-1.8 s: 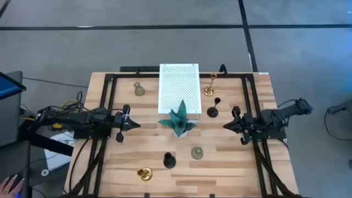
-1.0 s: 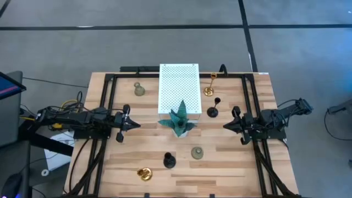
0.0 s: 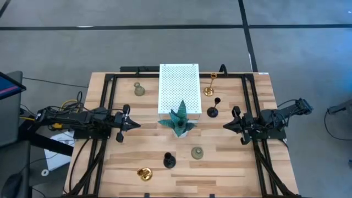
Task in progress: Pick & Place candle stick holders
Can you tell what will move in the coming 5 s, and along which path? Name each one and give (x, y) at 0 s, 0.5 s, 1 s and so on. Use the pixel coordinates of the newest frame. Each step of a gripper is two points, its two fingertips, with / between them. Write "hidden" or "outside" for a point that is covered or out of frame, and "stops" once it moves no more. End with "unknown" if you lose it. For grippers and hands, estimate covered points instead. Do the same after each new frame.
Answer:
robot's left gripper: (141, 126)/(141, 126) (141, 126)/(141, 126) (141, 126)/(141, 126) (140, 125)/(140, 125) (140, 124)/(140, 124) (139, 121)/(139, 122) (139, 115)/(139, 115) (152, 101)/(152, 101) (153, 97)/(153, 97) (149, 92)/(149, 92) (148, 87)/(148, 87)
robot's right gripper: (223, 126)/(223, 126) (223, 126)/(223, 126) (223, 126)/(223, 126) (226, 124)/(226, 124) (226, 124)/(226, 124) (226, 123)/(226, 123) (231, 111)/(231, 111) (231, 96)/(231, 96) (234, 93)/(234, 93) (240, 93)/(240, 93) (237, 94)/(237, 94)

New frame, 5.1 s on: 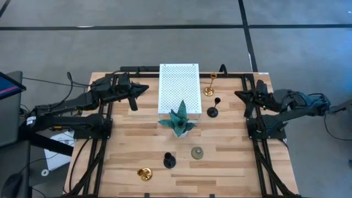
tall gold candlestick holder: (210, 85) (210, 85) (210, 85) (210, 85) (210, 85) (210, 85) (210, 85) (210, 85) (210, 85) (211, 85) (213, 77)
robot's right gripper: (234, 93)/(234, 93) (221, 91)/(221, 91) (221, 85)/(221, 85) (221, 83)/(221, 83) (220, 85)/(220, 85) (217, 85)/(217, 85) (215, 85)/(216, 83) (209, 85)/(212, 78) (209, 81)/(211, 77) (210, 79)/(210, 79) (213, 74)/(213, 74)

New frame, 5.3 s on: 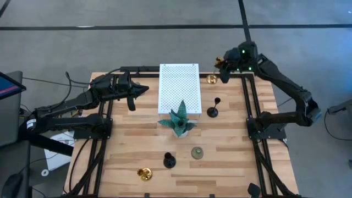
tall gold candlestick holder: (215, 71) (202, 63) (192, 63) stops
robot's right gripper: (214, 65)/(214, 65) (200, 57)/(201, 57) (190, 57)/(190, 56) (190, 57)/(191, 56) (190, 60)/(192, 53) (205, 58)/(208, 51) (215, 62)/(215, 62) (223, 71)/(223, 71) (231, 82)/(231, 82) (234, 94)/(234, 94) (230, 103)/(230, 103)

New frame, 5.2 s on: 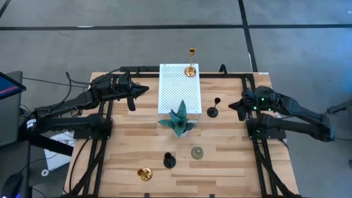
slender black candlestick holder: (213, 108) (213, 108) (213, 108) (213, 108) (213, 108) (213, 108) (213, 106) (214, 99) (214, 92) (210, 86) (202, 81)
robot's right gripper: (228, 106)/(228, 106) (225, 112)/(225, 112) (220, 113)/(220, 113) (216, 109)/(219, 106) (213, 111)/(218, 105) (210, 107)/(216, 102) (211, 106)/(212, 104) (211, 105)/(211, 105) (211, 95)/(211, 95) (209, 80)/(209, 80) (196, 76)/(196, 76)

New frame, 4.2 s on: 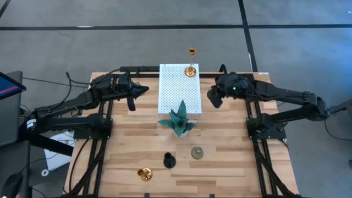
slender black candlestick holder: (214, 89) (207, 84) (199, 78) (193, 74) (193, 75) (192, 76) (191, 76) stops
robot's right gripper: (211, 87)/(212, 87) (204, 78)/(204, 78) (192, 76)/(192, 76) (191, 73)/(191, 73) (190, 74)/(190, 74) (187, 78)/(187, 78) (188, 74)/(188, 74) (187, 76)/(187, 76) (187, 76)/(188, 75) (187, 78)/(187, 77) (189, 80)/(190, 79)

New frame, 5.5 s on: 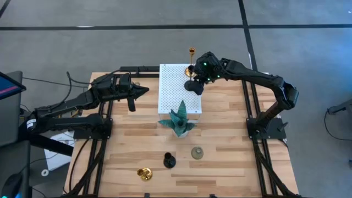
robot's right gripper: (190, 85)/(193, 79) (199, 84)/(202, 78) (213, 81)/(216, 76) (224, 92)/(224, 88) (221, 101)/(221, 98) (227, 114)/(227, 112) (230, 120)/(230, 120) (224, 131)/(224, 130) (218, 139)/(218, 139) (216, 134)/(216, 134) (214, 143)/(214, 143)

